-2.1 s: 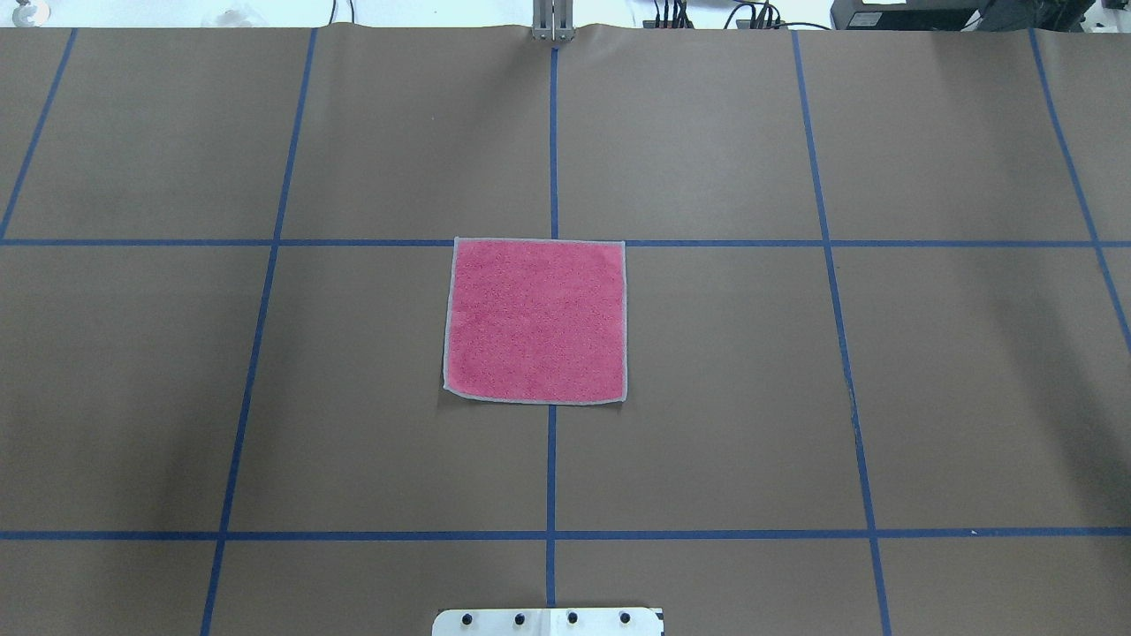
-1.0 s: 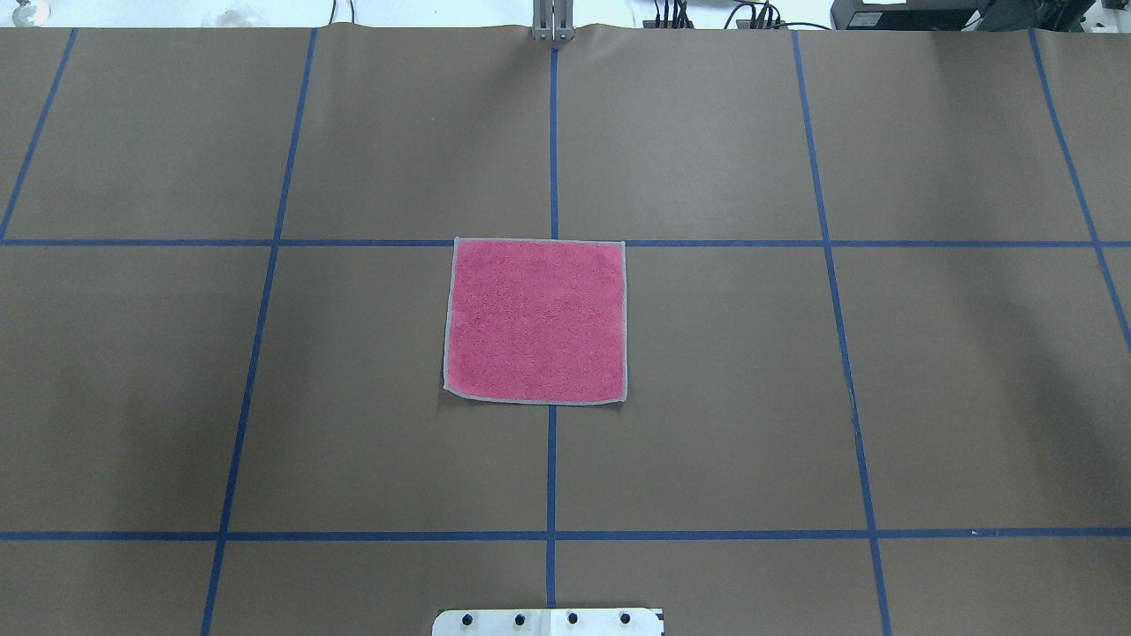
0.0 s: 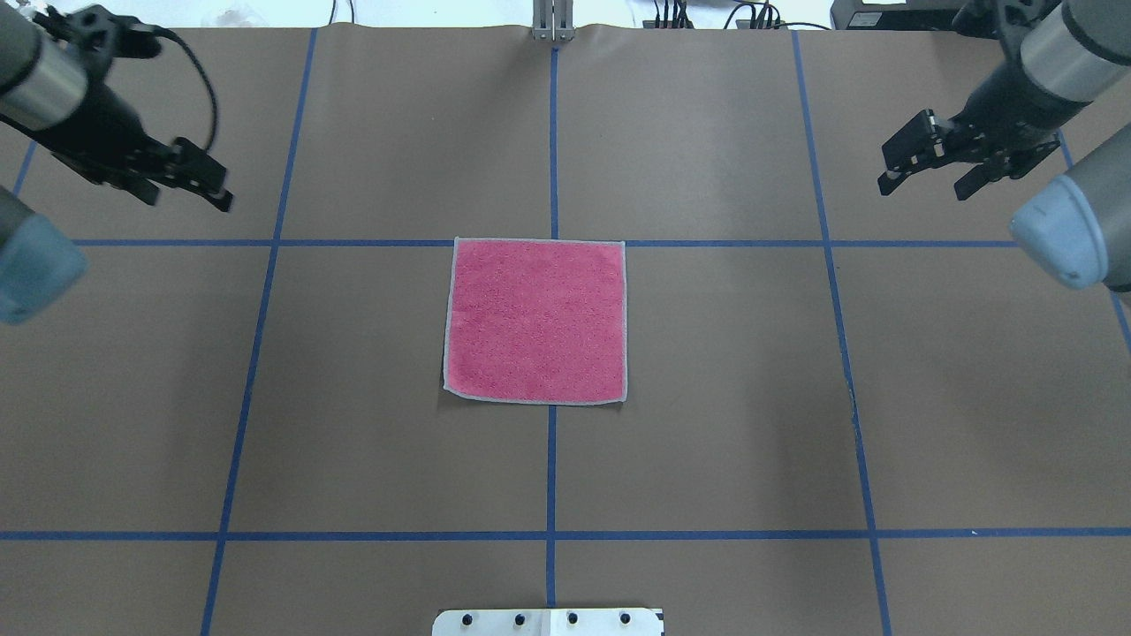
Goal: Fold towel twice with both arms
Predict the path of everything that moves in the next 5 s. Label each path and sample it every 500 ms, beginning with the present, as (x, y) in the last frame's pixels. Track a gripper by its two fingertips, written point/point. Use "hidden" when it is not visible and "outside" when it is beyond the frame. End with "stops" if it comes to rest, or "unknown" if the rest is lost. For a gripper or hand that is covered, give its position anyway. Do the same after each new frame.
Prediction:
robot's left gripper: (150, 201)/(218, 208) (313, 306)/(379, 299) (415, 357)/(477, 341) (431, 371)/(487, 356) (441, 379)/(483, 368) (450, 386)/(478, 379) (464, 385)/(465, 385) stops
robot's right gripper: (882, 190)/(952, 194) (791, 237)/(854, 237) (742, 269)/(803, 269) (728, 284)/(790, 285) (724, 285)/(786, 287) (719, 285)/(781, 288) (709, 296)/(771, 301) (660, 315)/(725, 326) (607, 349)/(672, 360) (594, 374)/(656, 383) (588, 382)/(644, 390)

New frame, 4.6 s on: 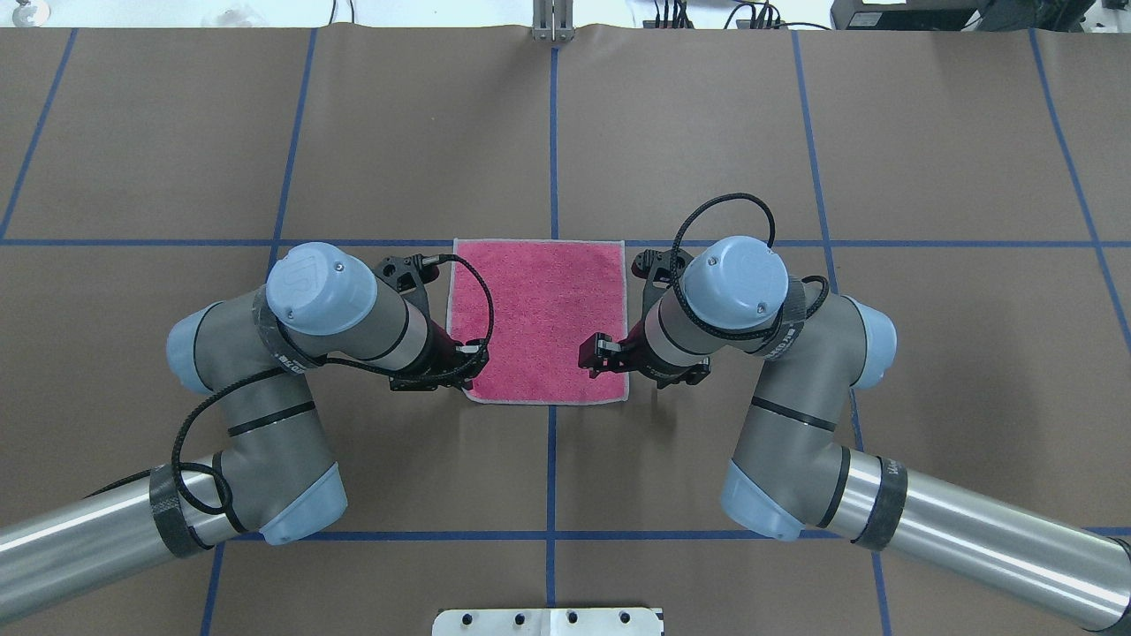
pink and grey towel: (537, 320) (537, 320) (537, 320) (537, 320) (537, 319) (537, 318) (538, 305) (538, 288) (537, 281) stops
robot's left gripper: (469, 385)/(469, 385) (467, 385)/(468, 385) (467, 386)/(467, 385) (468, 385)/(468, 385) (469, 385)/(469, 385) (471, 382)/(472, 382) (467, 342)/(468, 342) (456, 313)/(457, 313) (468, 294)/(468, 294) (464, 280)/(464, 280) (467, 263)/(468, 263)
robot's right gripper: (593, 376)/(655, 385) (586, 381)/(642, 390) (586, 382)/(639, 391) (601, 387)/(620, 390) (610, 390)/(611, 390) (610, 385)/(610, 385) (618, 352)/(618, 352) (624, 316)/(624, 316) (615, 283)/(615, 283) (618, 263)/(618, 263) (613, 251)/(614, 251)

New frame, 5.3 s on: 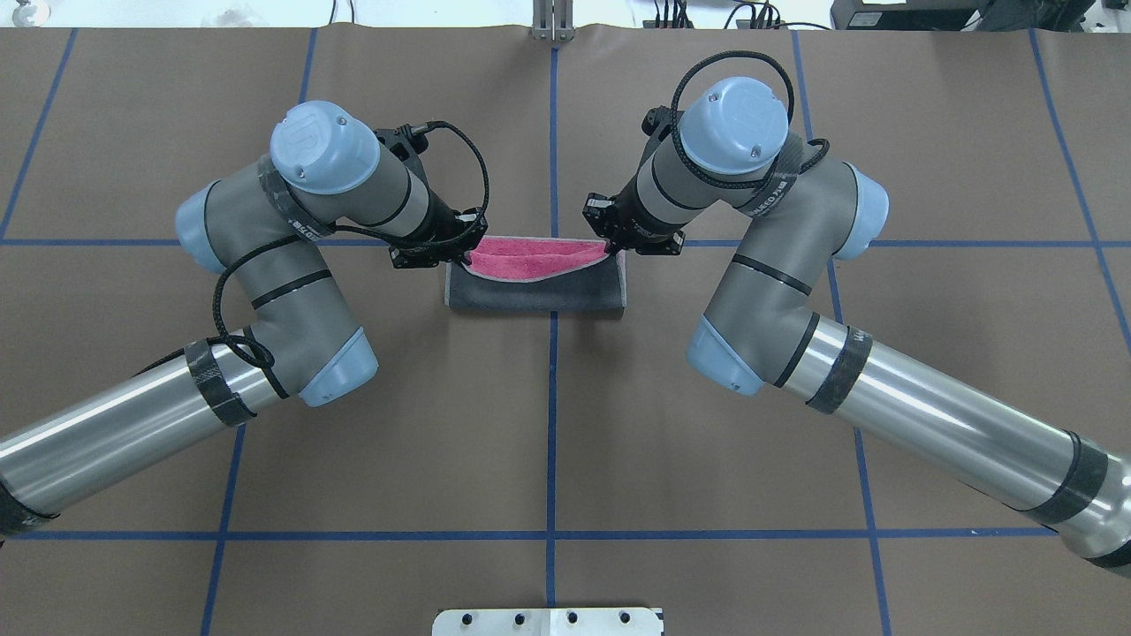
robot's left gripper: (465, 260)/(466, 260) (461, 255)/(462, 255) (461, 254)/(461, 254) (463, 253)/(464, 252) (437, 258)/(488, 234) (435, 258)/(492, 232) (451, 263)/(505, 235) (468, 271)/(521, 243) (488, 256)/(541, 228) (496, 244)/(549, 216) (493, 212)/(545, 183)
robot's right gripper: (611, 247)/(612, 247) (615, 244)/(615, 245) (616, 244)/(616, 245) (616, 240)/(618, 241) (603, 223)/(640, 241) (597, 212)/(654, 241) (618, 192)/(675, 221) (652, 175)/(709, 203) (676, 164)/(733, 192) (704, 157)/(761, 185) (711, 162)/(768, 190)

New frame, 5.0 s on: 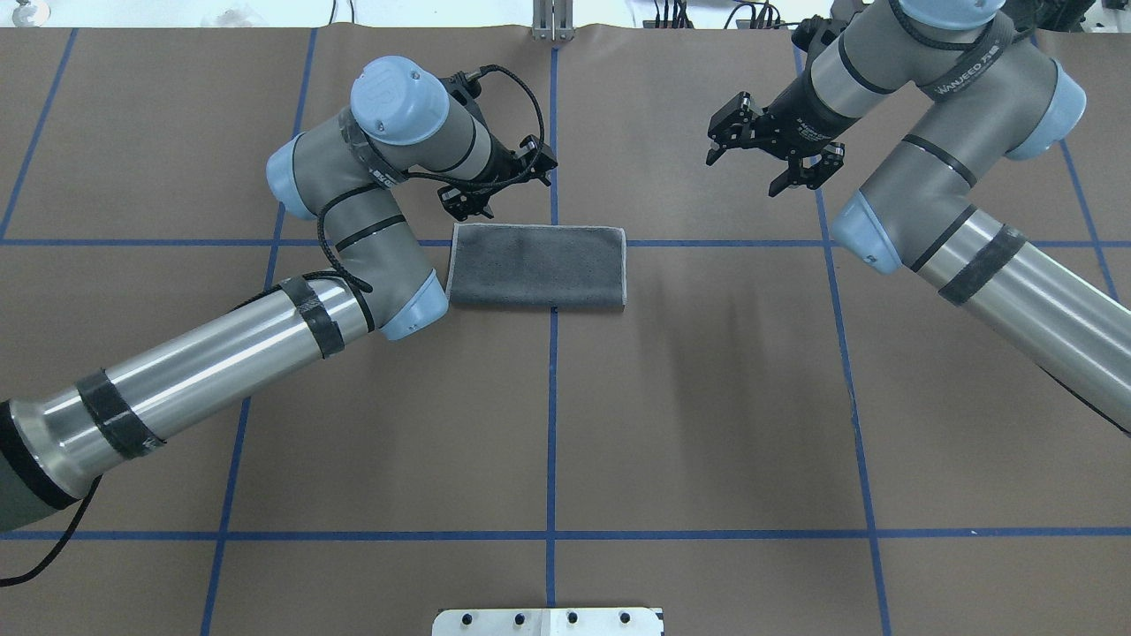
pink and grey towel: (537, 267) (537, 267) (537, 267) (537, 267) (537, 267) (535, 267) (533, 288) (533, 326) (532, 364) (529, 387) (527, 394)
robot's left gripper: (493, 212)/(545, 183) (466, 173)/(519, 142) (441, 152)/(495, 120) (434, 147)/(488, 115) (433, 147)/(487, 115) (434, 148)/(488, 116) (433, 147)/(486, 115) (430, 144)/(484, 112) (419, 144)/(473, 112) stops
robot's right gripper: (711, 162)/(768, 190) (675, 199)/(732, 231) (615, 245)/(669, 279) (590, 261)/(643, 292) (589, 271)/(642, 301) (602, 286)/(628, 300) (621, 297)/(622, 298) (619, 338)/(620, 338) (550, 427)/(551, 427) (504, 440)/(506, 441) (467, 403)/(527, 426)

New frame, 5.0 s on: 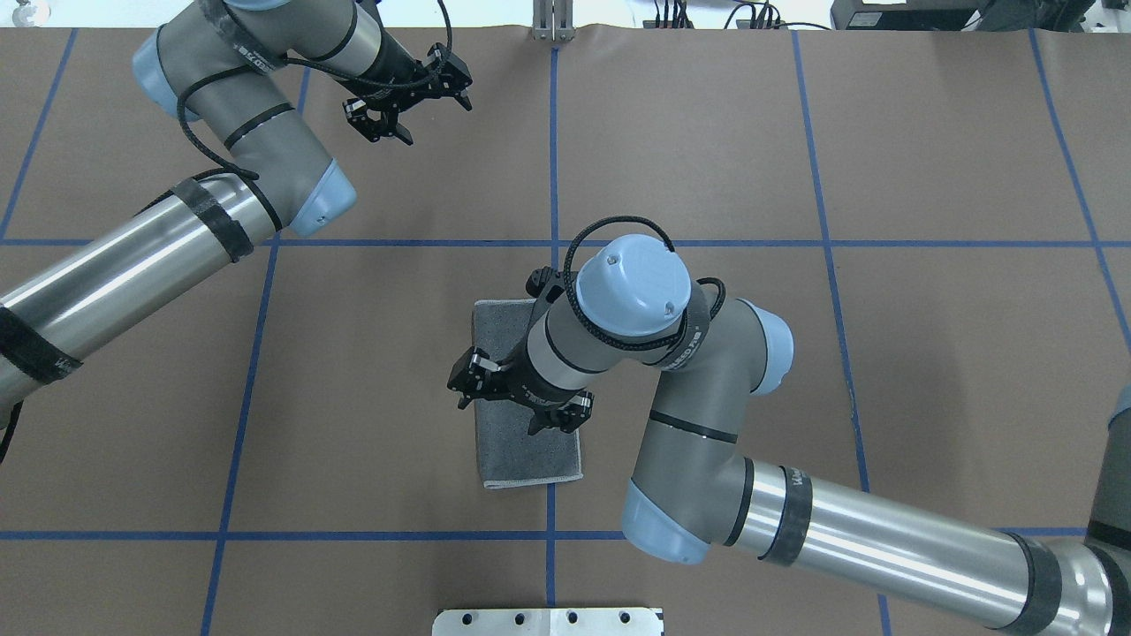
pink and grey towel: (527, 394) (527, 394) (527, 394) (527, 394) (527, 394) (527, 394) (527, 394) (527, 394) (527, 393) (523, 368) (522, 342)
robot's left gripper: (412, 141)/(466, 110) (378, 175)/(430, 142) (361, 250)/(412, 206) (419, 409)/(474, 364) (451, 495)/(508, 454) (473, 495)/(525, 458) (486, 487)/(522, 462) (487, 486)/(520, 463) (504, 476)/(510, 472) (510, 439)/(511, 438) (516, 335)/(516, 335)
robot's right gripper: (467, 403)/(527, 426) (543, 296)/(608, 327) (659, 237)/(720, 260) (698, 217)/(757, 236) (698, 213)/(757, 232) (698, 215)/(757, 234) (698, 216)/(757, 235) (698, 216)/(757, 236) (697, 218)/(756, 237) stops

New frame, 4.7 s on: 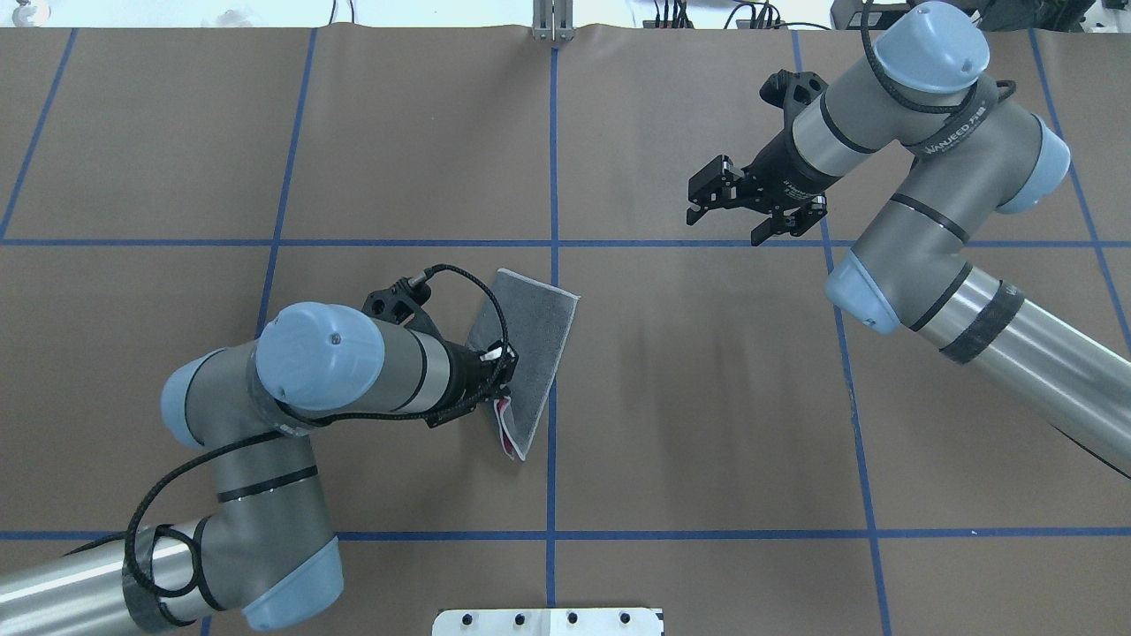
pink and grey towel: (521, 353) (523, 334) (524, 314) (525, 297) stops
robot's left gripper: (506, 393)/(507, 392) (533, 300)/(533, 300) (536, 262)/(537, 262) (531, 261)/(531, 260) (535, 258)/(543, 250) (511, 260)/(553, 214) (508, 264)/(551, 219) (511, 262)/(552, 217) (491, 230)/(533, 185) (371, 167)/(419, 126) (126, 133)/(190, 114)
robot's right gripper: (691, 220)/(749, 239) (689, 224)/(748, 242) (688, 228)/(747, 246) (688, 232)/(747, 250) (687, 237)/(745, 254) (685, 240)/(744, 257) (685, 242)/(744, 258) (687, 244)/(745, 260) (687, 236)/(746, 252) (719, 198)/(778, 216) (828, 181)/(888, 187)

